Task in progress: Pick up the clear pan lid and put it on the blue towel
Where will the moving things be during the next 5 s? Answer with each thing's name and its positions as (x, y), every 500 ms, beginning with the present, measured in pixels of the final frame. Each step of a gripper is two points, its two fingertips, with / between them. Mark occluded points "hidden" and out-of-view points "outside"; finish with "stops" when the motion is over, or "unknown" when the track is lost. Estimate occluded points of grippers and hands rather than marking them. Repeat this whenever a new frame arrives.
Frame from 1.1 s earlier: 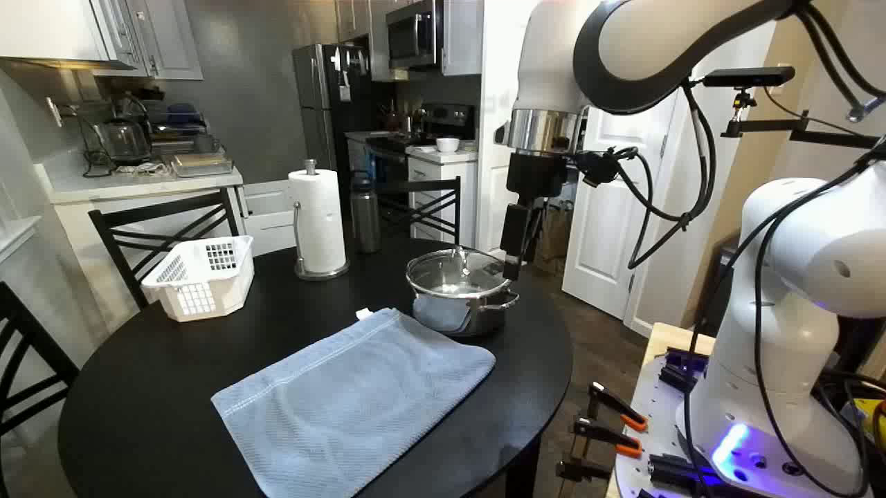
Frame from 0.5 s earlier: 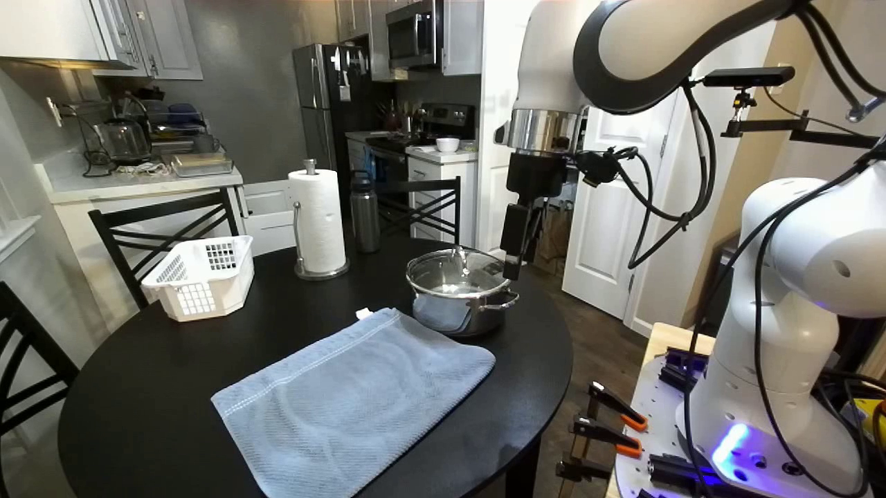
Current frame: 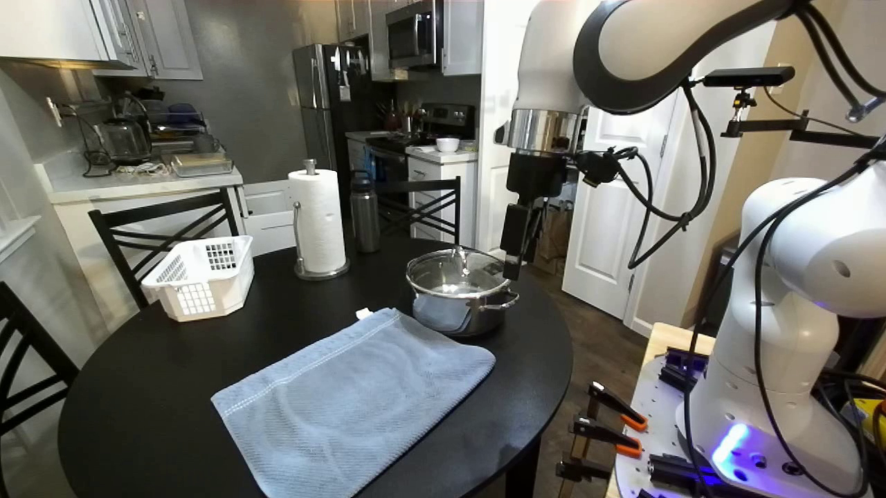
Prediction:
clear glass pan lid: (458, 273) (458, 273) (458, 273) (458, 273) (458, 273) (458, 273) (458, 273) (461, 272) (452, 264) (433, 250) (413, 236)
gripper: (527, 261)/(511, 278) (528, 255)/(510, 271) (536, 218)/(508, 225) (497, 230)/(466, 238) (483, 247)/(450, 252) (481, 250)/(446, 253) (480, 257)/(451, 261) (472, 259)/(460, 260) (468, 258)/(461, 259) (458, 222)/(451, 223) (436, 208)/(429, 210)

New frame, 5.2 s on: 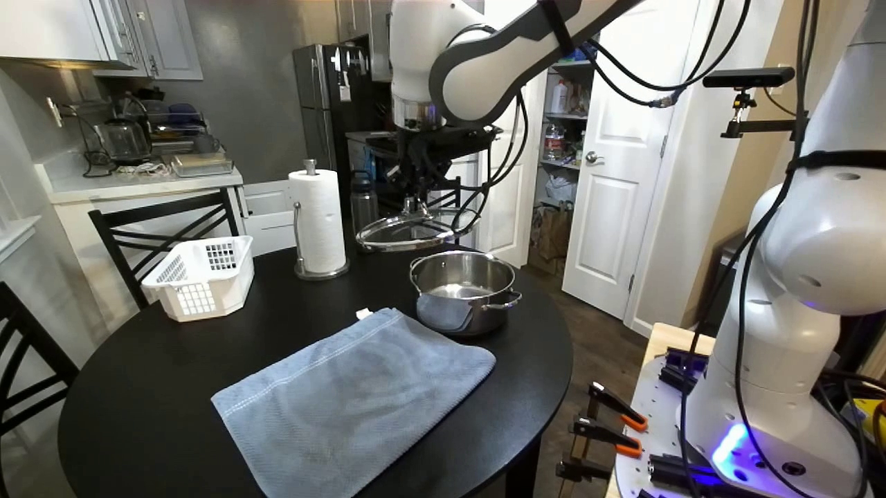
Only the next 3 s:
clear glass pan lid: (406, 231) (370, 258) (355, 293) (352, 340) (349, 385) stops
gripper: (422, 205)/(415, 207) (373, 233)/(366, 237) (354, 262)/(347, 266) (356, 331)/(350, 337) (354, 355)/(347, 361) (362, 344)/(346, 359) (362, 344)/(345, 360)

